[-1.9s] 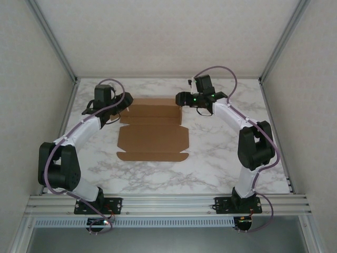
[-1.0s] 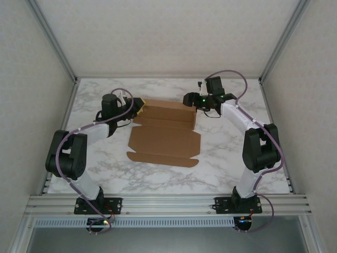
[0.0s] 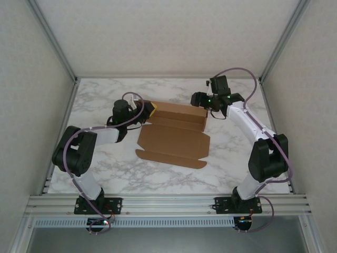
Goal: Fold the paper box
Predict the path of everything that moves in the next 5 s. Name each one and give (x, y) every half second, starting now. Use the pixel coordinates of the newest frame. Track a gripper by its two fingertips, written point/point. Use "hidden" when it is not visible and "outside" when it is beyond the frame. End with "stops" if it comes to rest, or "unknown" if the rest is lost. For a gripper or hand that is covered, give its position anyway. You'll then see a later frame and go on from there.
brown cardboard box: (174, 134) (174, 132) (175, 132) (175, 131) (175, 130) (173, 128) (172, 126) stops
robot's left gripper: (156, 107)/(156, 107) (156, 104)/(157, 103) (151, 108)/(155, 103) (137, 110)/(141, 108) (139, 115)/(144, 112) (140, 114)/(147, 108) (142, 114)/(148, 109) (147, 110)/(154, 107) (149, 112)/(155, 110) (154, 110)/(161, 110) (154, 111)/(161, 111)
robot's right gripper: (194, 101)/(206, 104) (201, 107)/(213, 111) (202, 107)/(212, 110) (202, 106)/(212, 110) (202, 106)/(211, 109) (202, 106)/(210, 109) stops

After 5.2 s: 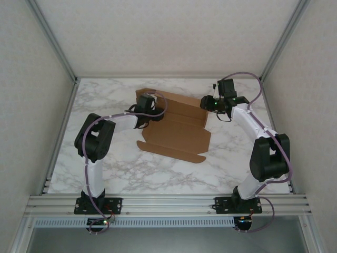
brown cardboard box: (174, 125) (173, 125) (172, 124) (171, 124) (171, 124) (170, 125) (171, 127) (173, 129) (175, 131) stops
robot's left gripper: (154, 112)/(162, 113) (154, 112)/(162, 113) (157, 114)/(164, 115) (161, 120)/(168, 121) (131, 88)/(139, 87) (117, 90)/(123, 87) (134, 103)/(140, 101) (136, 108)/(141, 105) (140, 106)/(145, 102) (128, 113)/(135, 109) (126, 122)/(135, 118)
robot's right gripper: (203, 104)/(210, 106) (202, 104)/(209, 106) (202, 104)/(209, 106) (201, 105)/(207, 106) (201, 105)/(207, 106) (199, 104)/(205, 106) (197, 102)/(203, 103) (196, 101)/(202, 102) (198, 100)/(203, 102) (195, 101)/(200, 103) (194, 99)/(199, 100)

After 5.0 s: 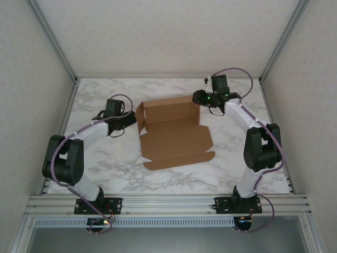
brown cardboard box: (175, 132) (175, 132) (179, 134) (182, 136) (185, 137) (186, 138) (184, 137) (181, 135) stops
robot's left gripper: (126, 122)/(134, 118) (134, 118)/(143, 115) (137, 118)/(147, 117) (139, 120)/(150, 120) (143, 124)/(154, 125) (142, 126)/(154, 127) (142, 125)/(154, 127) (145, 129)/(156, 131) (142, 122)/(153, 125) (125, 123)/(137, 123) (135, 127)/(147, 128)
robot's right gripper: (194, 99)/(199, 100) (194, 98)/(199, 100) (194, 99)/(200, 100) (195, 99)/(201, 100) (196, 99)/(201, 100) (198, 100)/(203, 102) (201, 101)/(206, 103) stops

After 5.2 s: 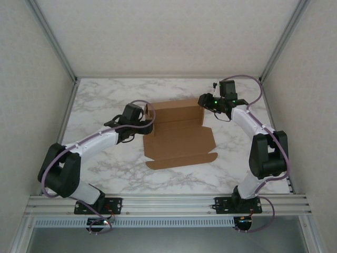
brown cardboard box: (179, 133) (177, 132) (177, 132) (176, 132) (174, 132) (171, 133) (168, 133) (164, 132) (162, 132) stops
robot's left gripper: (138, 123)/(149, 124) (140, 116)/(151, 117) (145, 111)/(152, 112) (144, 113)/(153, 115) (142, 113)/(151, 113) (139, 113)/(146, 113) (139, 113)/(141, 113) (137, 109)/(138, 109) (136, 109)/(137, 108) (127, 112)/(138, 110) (130, 116)/(140, 115)
robot's right gripper: (200, 102)/(205, 104) (199, 102)/(204, 105) (199, 103)/(204, 105) (199, 103)/(204, 106) (198, 104)/(202, 106) (195, 104)/(199, 107) (193, 104)/(196, 107) (190, 106)/(193, 109) stops

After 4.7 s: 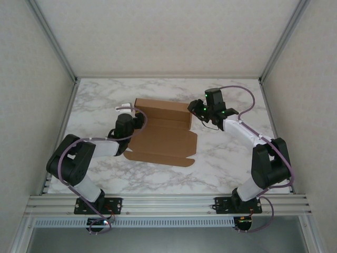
brown cardboard box: (162, 132) (161, 132) (162, 121) (164, 111) (165, 108) (166, 108) (168, 108) (170, 110) (173, 116) (175, 118) (178, 120)
robot's left gripper: (128, 113)/(139, 112) (132, 113)/(139, 112) (135, 110)/(136, 110) (132, 114)/(141, 113) (131, 108)/(140, 107) (132, 75)/(143, 73) (143, 85)/(152, 85) (151, 91)/(158, 88) (171, 114)/(178, 111) (152, 102)/(159, 98) (155, 108)/(162, 104)
robot's right gripper: (190, 108)/(194, 111) (189, 108)/(192, 111) (186, 108)/(189, 111) (185, 110)/(192, 116) (191, 101)/(201, 108) (187, 107)/(195, 112) (185, 108)/(193, 112) (183, 104)/(192, 110) (183, 99)/(196, 105) (181, 103)/(193, 109) (184, 107)/(194, 119)

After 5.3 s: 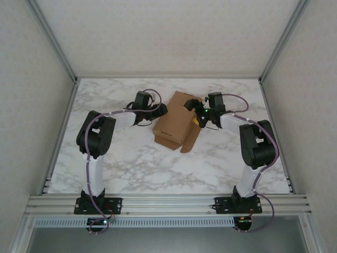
brown cardboard box: (179, 121) (191, 126) (190, 125) (189, 123) (187, 122) (179, 117) (168, 118) (159, 128) stops
robot's left gripper: (160, 114)/(167, 111) (168, 122)/(175, 118) (168, 121)/(174, 118) (177, 124)/(183, 121) (153, 129)/(159, 123) (117, 113)/(123, 105) (98, 103)/(105, 95) (103, 104)/(111, 96) (105, 100)/(114, 93) (106, 93)/(115, 88) (105, 93)/(114, 89)
robot's right gripper: (184, 107)/(193, 119) (197, 107)/(208, 117) (192, 112)/(201, 121) (180, 108)/(188, 113) (165, 118)/(174, 118) (160, 126)/(167, 122) (152, 149)/(156, 140) (152, 156)/(161, 142) (150, 142)/(160, 129) (184, 125)/(200, 117) (193, 128)/(198, 126)

